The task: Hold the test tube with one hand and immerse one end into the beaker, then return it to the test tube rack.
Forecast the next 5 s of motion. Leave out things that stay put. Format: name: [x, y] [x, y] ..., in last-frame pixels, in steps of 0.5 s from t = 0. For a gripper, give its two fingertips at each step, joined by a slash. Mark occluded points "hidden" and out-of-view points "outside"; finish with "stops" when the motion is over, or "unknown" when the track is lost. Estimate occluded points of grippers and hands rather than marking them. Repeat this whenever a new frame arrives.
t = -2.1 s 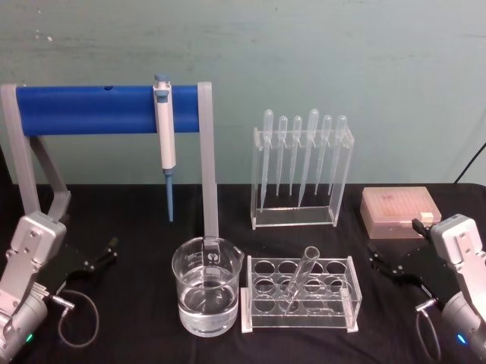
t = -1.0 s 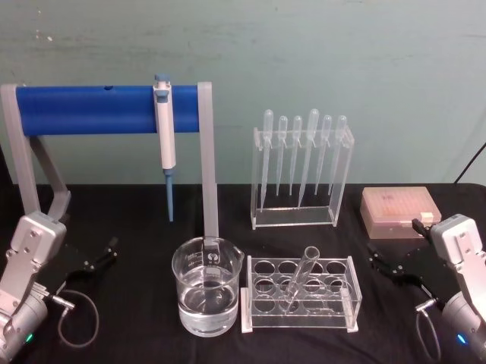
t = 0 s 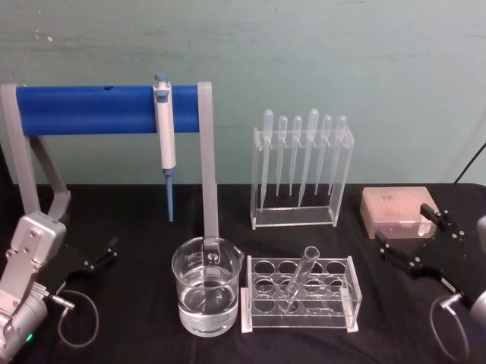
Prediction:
clear glass test tube: [298, 279] [298, 279] [298, 279] [298, 279] [298, 279] [298, 279] [299, 279] [301, 278] [303, 273] [303, 260] [296, 224]
robot's right gripper: [378, 237]/[421, 210] [352, 289]/[378, 247] [321, 304]/[339, 257] [301, 299]/[318, 252] [293, 290]/[309, 244] [289, 284]/[306, 239] [290, 281]/[304, 242] [294, 270]/[301, 251] [297, 266]/[301, 255] [298, 245]/[302, 234] [290, 206]/[293, 196]

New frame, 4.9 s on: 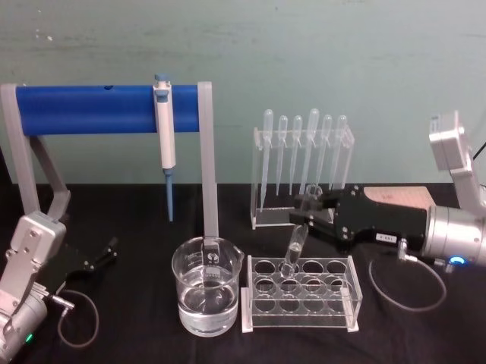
clear glass test tube: [301, 231] [276, 197] [244, 188] [223, 196] [218, 231] [214, 254] [214, 260] [213, 265] stops
robot's right gripper: [293, 214]/[296, 203] [266, 174]/[270, 163] [230, 158]/[233, 146] [210, 178]/[213, 167] [205, 221]/[207, 210] [201, 243]/[203, 231] [202, 249]/[204, 237] stops

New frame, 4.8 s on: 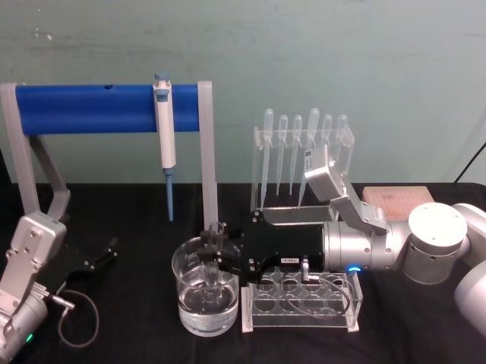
clear glass test tube: [213, 265] [213, 265] [213, 265] [213, 265] [213, 265] [212, 266] [211, 254] [211, 234] [218, 213] [241, 211] [275, 229]
robot's right gripper: [202, 252]/[204, 240] [202, 252]/[204, 240] [202, 252]/[204, 240] [202, 252]/[204, 240] [202, 252]/[204, 240] [201, 252]/[204, 240] [197, 244]/[199, 232] [198, 221]/[200, 208] [204, 198]/[206, 185] [229, 195]/[231, 182] [268, 213]/[270, 199]

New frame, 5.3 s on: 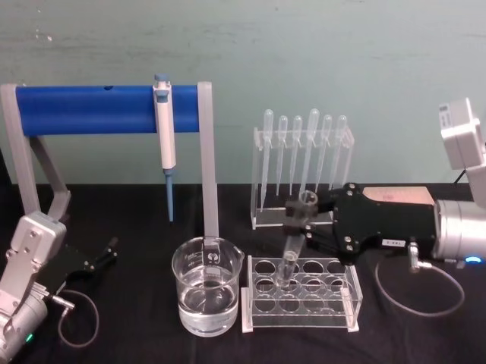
clear glass test tube: [295, 240] [311, 249] [308, 253] [306, 254] [304, 254] [302, 255] [301, 259] [299, 269] stops
robot's right gripper: [287, 225]/[289, 212] [301, 237]/[304, 224] [298, 241]/[301, 229] [297, 238]/[300, 226] [294, 237]/[297, 225] [293, 242]/[296, 230] [293, 248]/[295, 236] [291, 257]/[294, 246] stops

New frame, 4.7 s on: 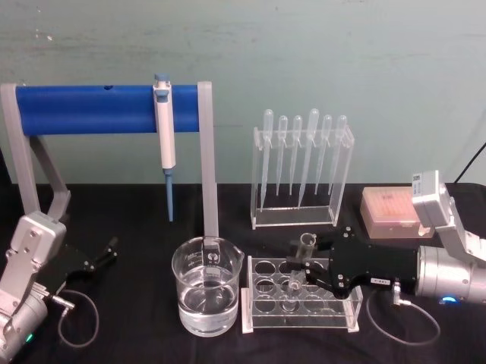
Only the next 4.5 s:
robot's right gripper: [290, 261]/[293, 249] [291, 262]/[294, 250] [291, 263]/[294, 251] [286, 274]/[295, 240] [286, 272]/[299, 221] [293, 240]/[311, 185] [330, 208]/[370, 174] [337, 208]/[381, 186] [331, 209]/[375, 185] [332, 209]/[376, 185]

